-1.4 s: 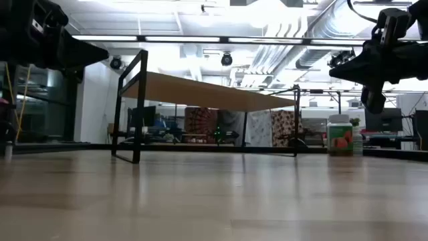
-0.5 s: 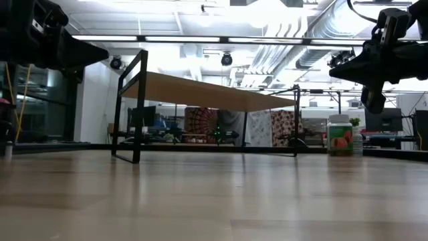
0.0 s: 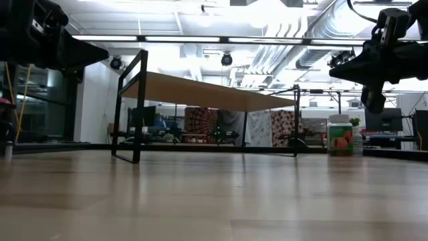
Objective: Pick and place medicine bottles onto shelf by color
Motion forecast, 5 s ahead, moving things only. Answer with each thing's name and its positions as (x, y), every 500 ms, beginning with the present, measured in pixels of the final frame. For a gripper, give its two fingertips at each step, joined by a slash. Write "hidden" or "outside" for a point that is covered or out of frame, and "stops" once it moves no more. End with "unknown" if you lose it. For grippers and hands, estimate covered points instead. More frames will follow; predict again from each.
robot's left gripper: (109, 55)/(109, 54) (109, 55)/(109, 55) (109, 55)/(109, 55) (109, 55)/(109, 55) (109, 55)/(109, 55) (109, 55)/(109, 55) (109, 55)/(109, 54) (109, 55)/(109, 54) (110, 54)/(109, 54) (106, 23)/(105, 21) outside

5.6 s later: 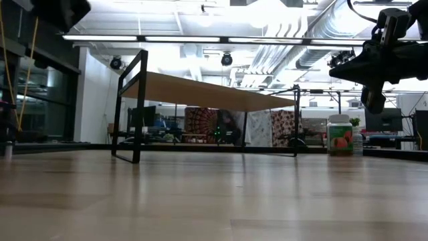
robot's left gripper: (70, 36)/(18, 6) (28, 75)/outside (30, 100)/outside (14, 102)/outside (17, 96)/outside (24, 98)/outside (21, 90)/outside (28, 90)/outside (21, 108)/outside (17, 111)/outside (7, 111)/outside

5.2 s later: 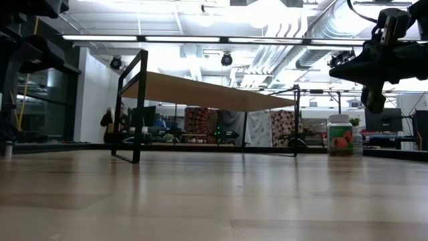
pink-label bottle: hidden (51, 61) (121, 18) (145, 48) (143, 61) (141, 68) (136, 71) stops
robot's left gripper: (7, 113)/outside (68, 44)/(45, 35) outside (143, 41)/(145, 37) (145, 57)/(148, 53) (142, 66)/(144, 62) (138, 65)/(141, 60) (137, 65)/(139, 60) (137, 66)/(139, 59) (137, 59)/(140, 53) (161, 18)/(166, 7)

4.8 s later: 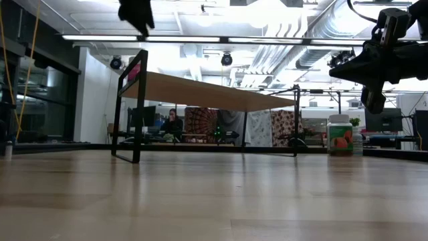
green-label bottle: (340, 136) (340, 136) (340, 136) (340, 136) (340, 136) (340, 136) (340, 136) (340, 136) (341, 136) (343, 135) (339, 122)
robot's left gripper: (147, 35)/(152, 27) outside outside outside stops
robot's right gripper: (329, 76)/(329, 76) (329, 76)/(329, 76) (329, 76)/(329, 76) (329, 76)/(329, 76) (329, 71)/(329, 71) (323, 62)/(323, 62) (320, 83)/(336, 85) (326, 113)/(351, 114) (326, 124)/(351, 125) (331, 125)/(346, 125) (327, 112)/(341, 115)

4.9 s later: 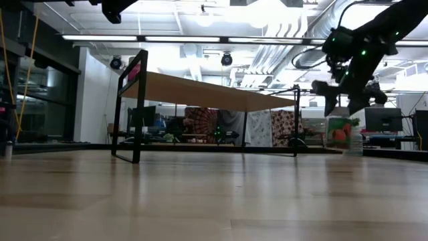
green-label bottle: (338, 129) (340, 92) (296, 52) (285, 64) (274, 75) stops
robot's right gripper: (326, 116)/(341, 119) (326, 81)/(339, 84) (286, 38)/(295, 44) (258, 60)/(268, 63) (258, 67)/(269, 71) (258, 68)/(270, 71) (258, 68)/(270, 72) (257, 68)/(272, 71) (260, 42)/(276, 48) (296, 42)/(312, 53) (303, 57)/(327, 61)

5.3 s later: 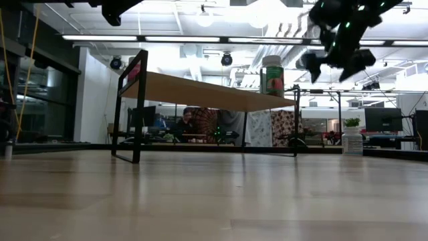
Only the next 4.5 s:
small white bottle: (352, 142) (352, 142) (352, 142) (347, 142) (339, 142) (336, 142) (327, 142) (318, 120) (309, 92) (299, 64)
robot's right gripper: (313, 84)/(339, 83) (323, 111)/(350, 105) (330, 130)/(356, 121) (330, 142)/(357, 132) (319, 144)/(346, 137) (316, 142)/(343, 135) (309, 144)/(333, 140) (313, 144)/(328, 141) (317, 128)/(330, 125) (297, 65)/(309, 69)

